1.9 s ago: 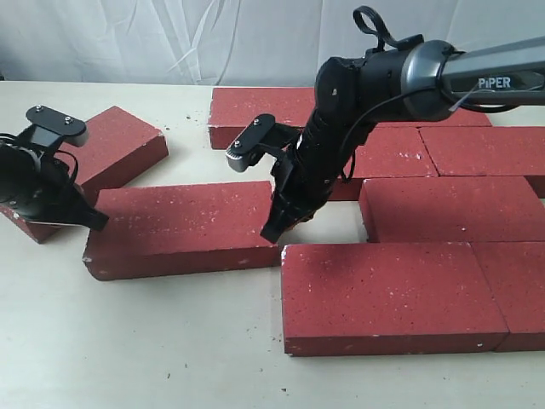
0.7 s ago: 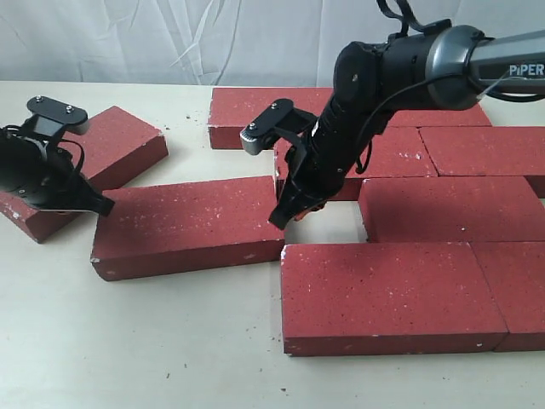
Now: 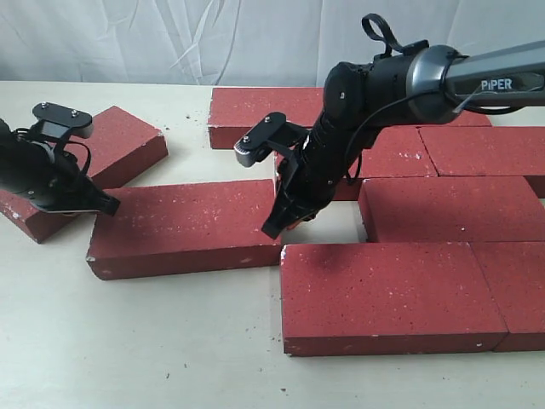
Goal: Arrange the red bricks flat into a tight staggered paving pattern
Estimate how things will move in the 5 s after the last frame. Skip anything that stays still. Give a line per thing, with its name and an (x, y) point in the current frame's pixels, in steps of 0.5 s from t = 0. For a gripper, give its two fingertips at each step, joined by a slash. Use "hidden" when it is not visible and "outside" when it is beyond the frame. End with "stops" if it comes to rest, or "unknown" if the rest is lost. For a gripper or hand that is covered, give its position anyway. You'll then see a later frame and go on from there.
robot's left gripper: (101, 208)/(101, 208) (103, 210)/(103, 210) (102, 226)/(102, 226) (103, 212)/(103, 212) (101, 207)/(101, 207) (83, 200)/(83, 201) (83, 217)/(83, 217) (108, 201)/(109, 201) (113, 201)/(113, 201) stops
robot's right gripper: (283, 227)/(283, 227) (287, 228)/(287, 228) (279, 227)/(279, 227) (243, 280)/(243, 280) (247, 264)/(247, 264) (275, 221)/(275, 221) (299, 198)/(299, 198) (297, 195)/(297, 195) (296, 194)/(296, 194) (292, 205)/(292, 205) (289, 214)/(289, 214)

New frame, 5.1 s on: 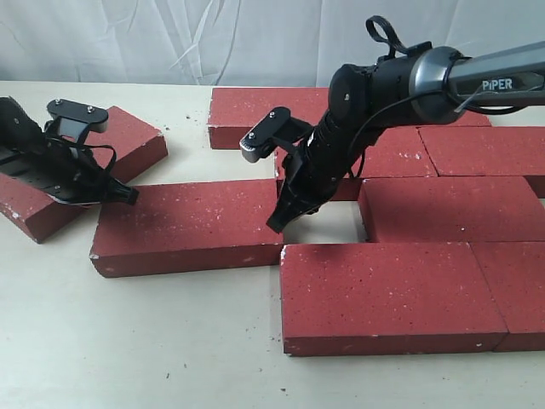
robot's left gripper: (113, 199)/(113, 200) (113, 199)/(113, 199) (112, 201)/(112, 201) (82, 204)/(82, 204) (112, 206)/(113, 206) (112, 209)/(113, 209) (111, 210)/(111, 210) (109, 200)/(109, 200) stops
robot's right gripper: (287, 217)/(287, 217) (283, 224)/(283, 224) (304, 223)/(304, 223) (289, 208)/(289, 208) (293, 215)/(293, 215) (284, 224)/(284, 224) (284, 231)/(284, 231) (297, 209)/(297, 209) (290, 207)/(290, 207) (283, 216)/(283, 216) (282, 214)/(282, 214)

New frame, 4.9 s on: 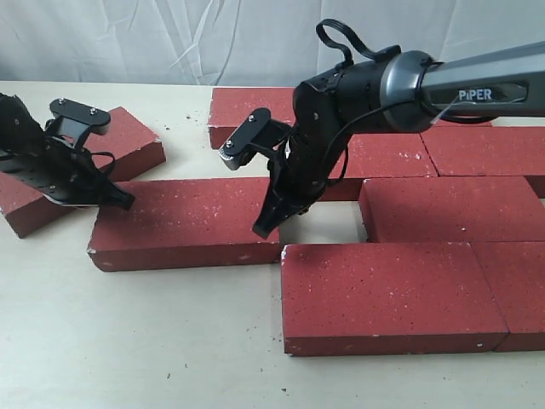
robot's right gripper: (283, 215)/(283, 215) (296, 210)/(296, 210) (256, 135)/(256, 135) (262, 164)/(262, 164) (266, 176)/(266, 176) (266, 182)/(266, 182) (262, 165)/(262, 165) (225, 262)/(225, 262) (241, 283)/(241, 283) (256, 271)/(256, 271) (252, 257)/(252, 257)

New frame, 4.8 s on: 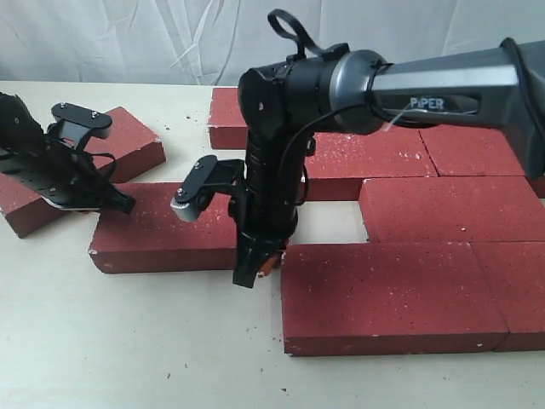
red brick: (187, 226) (188, 226) (189, 227) (192, 227) (195, 226) (214, 225) (236, 224) (260, 223) (275, 222) (281, 222) (282, 222)
robot's left gripper: (110, 208)/(110, 209) (113, 212)/(114, 212) (114, 212)/(114, 212) (114, 213)/(115, 213) (116, 212)/(116, 212) (134, 213)/(135, 214) (152, 211)/(153, 211) (174, 204)/(174, 204) (189, 203)/(189, 203) (201, 201)/(201, 201) (199, 203)/(199, 204)
robot's right gripper: (258, 275)/(258, 275) (274, 219)/(274, 219) (258, 276)/(258, 276) (262, 262)/(262, 262) (273, 230)/(273, 230) (295, 185)/(295, 185) (295, 185)/(295, 185) (386, 151)/(386, 151) (400, 138)/(400, 138) (398, 137)/(398, 137) (396, 135)/(396, 135)

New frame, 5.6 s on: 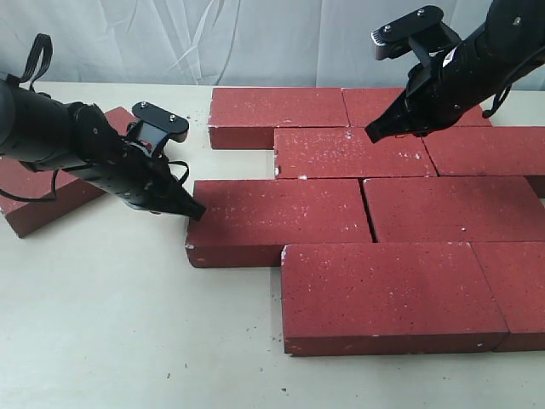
red brick: (72, 168) (72, 168) (72, 168) (72, 168) (72, 168) (73, 168) (73, 169) (72, 170) (72, 170) (79, 168) (91, 166)
robot's left gripper: (182, 204)/(182, 204) (198, 214)/(198, 214) (188, 213)/(189, 213) (116, 94)/(116, 95) (73, 80)/(74, 80) (84, 110)/(84, 110) (128, 125)/(129, 125) (103, 96)/(104, 96) outside outside (5, 168)/(6, 168)
robot's right gripper: (395, 132)/(395, 132) (392, 128)/(392, 128) (392, 127)/(392, 127) (353, 131)/(353, 131) (351, 129)/(351, 129) (351, 126)/(351, 126) (350, 125)/(350, 125) (350, 129)/(350, 129) (350, 131)/(350, 131) (350, 126)/(350, 126) (347, 132)/(347, 132)

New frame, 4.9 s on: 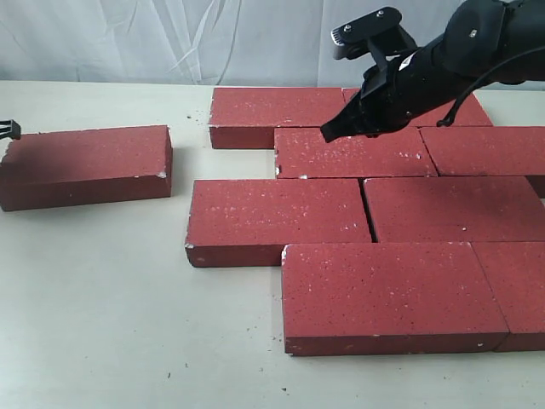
red brick: (86, 167) (109, 161) (109, 161) (110, 161) (113, 162) (115, 157) (120, 154) (124, 156) stops
robot's left gripper: outside (22, 151)/(23, 151) (12, 170)/(12, 170) (35, 162)/(35, 162) (38, 161)/(38, 161) (47, 158)/(48, 158) (47, 153)/(48, 153) (58, 149)/(58, 149) (58, 150)/(58, 150) (56, 147)/(56, 148) (63, 152)/(64, 152)
robot's right gripper: (348, 128)/(348, 128) (296, 120)/(296, 120) (223, 138)/(223, 138) (197, 158)/(197, 158) (194, 158)/(194, 158) (204, 158)/(204, 158) (206, 155)/(206, 155) (215, 162)/(215, 162) (209, 164)/(209, 164) (208, 173)/(208, 173) (224, 164)/(224, 164)

